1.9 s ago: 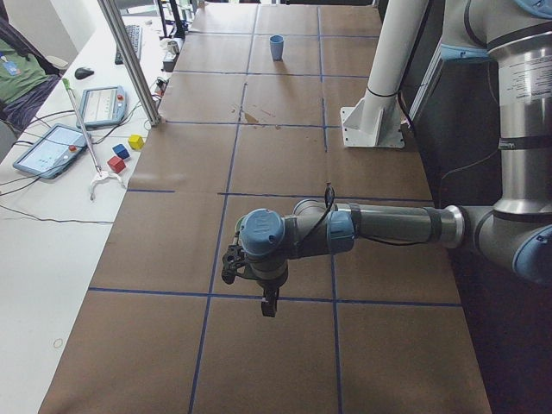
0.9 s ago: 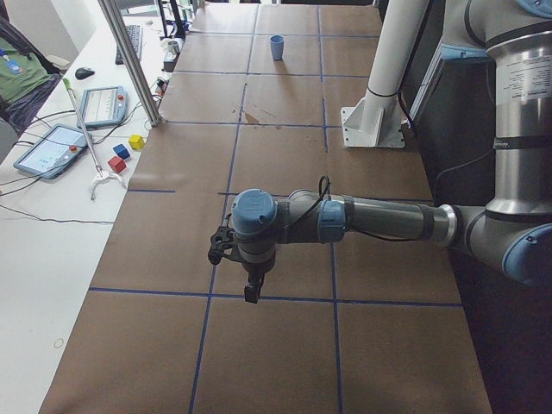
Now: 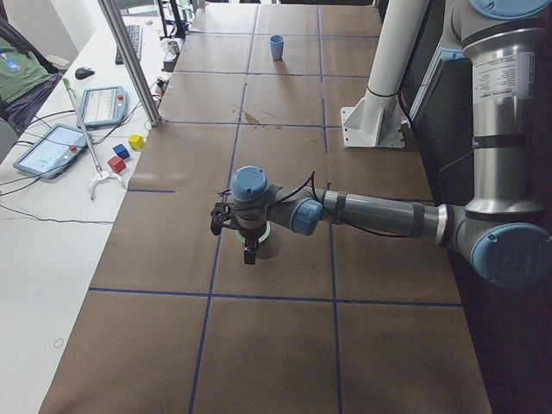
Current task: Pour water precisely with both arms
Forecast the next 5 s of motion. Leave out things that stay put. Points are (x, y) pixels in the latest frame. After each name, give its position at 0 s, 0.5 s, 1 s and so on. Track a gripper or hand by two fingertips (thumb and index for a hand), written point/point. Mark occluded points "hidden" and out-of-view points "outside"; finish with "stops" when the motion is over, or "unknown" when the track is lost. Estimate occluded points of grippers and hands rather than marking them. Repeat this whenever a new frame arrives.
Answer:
light green bowl: (253, 232) (253, 232) (252, 230) (251, 229) (249, 222) (246, 192) (245, 148) (250, 129) (256, 116) (259, 115) (261, 119)
robot's left gripper: (253, 258)/(255, 232) (258, 251)/(256, 227) (253, 254)/(251, 231) (253, 253)/(251, 236) (255, 234)/(255, 233) (247, 199)/(247, 199) (247, 157)/(247, 156) (258, 132)/(258, 132) (262, 124)/(262, 123) (264, 126)/(264, 126) (265, 132)/(265, 131)

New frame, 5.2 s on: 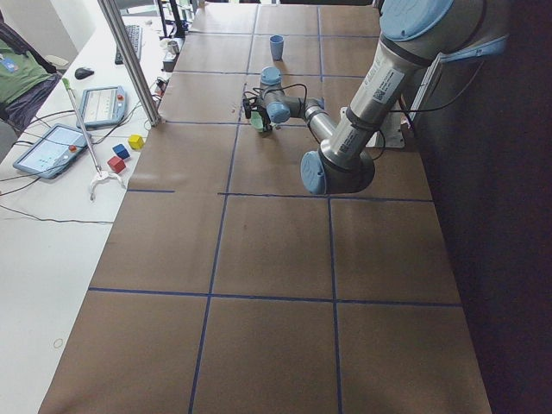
robot's left gripper: (265, 135)/(264, 130) (263, 133)/(259, 117) (256, 136)/(255, 120) (235, 178)/(241, 160) (224, 253)/(234, 228) (245, 297)/(252, 266) (253, 304)/(259, 273) stops
robot's right gripper: (280, 3)/outside (280, 3)/outside (279, 3)/outside (278, 3)/outside (276, 4)/outside (278, 12)/(276, 5) (282, 26)/(282, 17) (288, 33)/(288, 24) (288, 44)/(288, 34) (287, 50)/(288, 40) (283, 52)/(284, 42)

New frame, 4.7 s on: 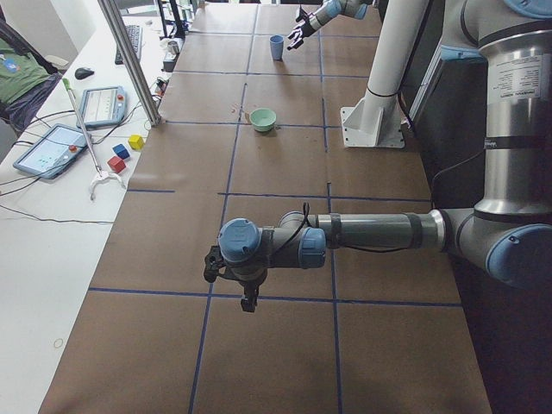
robot's right gripper: (287, 50)/(287, 40) (282, 54)/(283, 43) (280, 54)/(281, 44) (280, 54)/(281, 44) (279, 55)/(281, 44) (277, 53)/(279, 43) (274, 53)/(276, 42) (273, 54)/(275, 44) (272, 54)/(274, 44) (270, 52)/(272, 43) (269, 51)/(270, 41)

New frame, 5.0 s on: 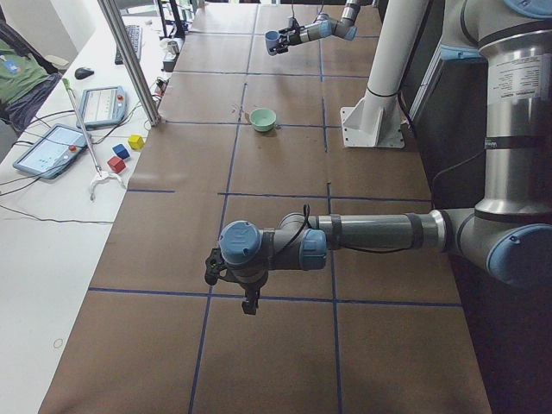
blue cup: (273, 43) (268, 52) (263, 60) (260, 68) (262, 75) (263, 82) (263, 85) stops
robot's right gripper: (269, 51)/(270, 41) (264, 59)/(264, 46) (259, 67)/(258, 53) (256, 81)/(255, 65) (259, 90)/(256, 73) (259, 92)/(257, 75) (260, 93)/(258, 76) stops

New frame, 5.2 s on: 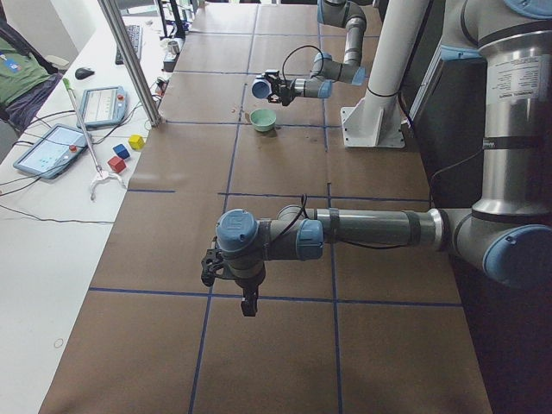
blue cup: (262, 88) (262, 85) (261, 82) (263, 74) (265, 63) (267, 56) (270, 51) stops
black computer mouse: (84, 73) (84, 73) (84, 73) (84, 73) (84, 73) (84, 73) (84, 73) (84, 73) (84, 73) (93, 72) (106, 71)
hand on the left: outside outside outside outside outside outside outside (38, 93)/(41, 97) (71, 71)/(76, 74) (82, 60)/(88, 63) (86, 54)/(91, 58)
hand on the right: outside outside outside outside outside outside outside (51, 52)/(54, 59) (61, 56)/(61, 61) (69, 59)/(68, 64) (77, 61)/(75, 68)
robot's left gripper: (254, 311)/(257, 279) (253, 309)/(256, 278) (253, 304)/(257, 272) (253, 304)/(257, 273) (253, 304)/(257, 273) (252, 303)/(256, 271) stops
robot's right gripper: (258, 95)/(256, 79) (258, 95)/(256, 78) (258, 93)/(257, 76) (259, 79)/(259, 65) (263, 66)/(264, 55) (268, 54)/(269, 45) (269, 53)/(269, 44) (269, 53)/(270, 44) (269, 54)/(270, 45) (269, 53)/(269, 42) (266, 48)/(267, 38)

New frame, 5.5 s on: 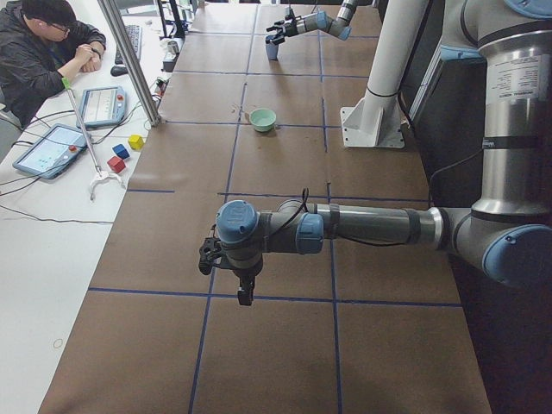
robot's left gripper: (250, 300)/(254, 268) (250, 299)/(254, 268) (250, 298)/(254, 267) (250, 298)/(255, 267) (246, 290)/(251, 259) (235, 245)/(238, 218) (240, 187)/(241, 166) (263, 147)/(262, 131) (268, 133)/(265, 119) stops
robot's right gripper: (265, 43)/(265, 32) (260, 38)/(260, 27) (254, 27)/(253, 17) (261, 20)/(259, 9) (275, 11)/(271, 2) (279, 8)/(277, 0) stops

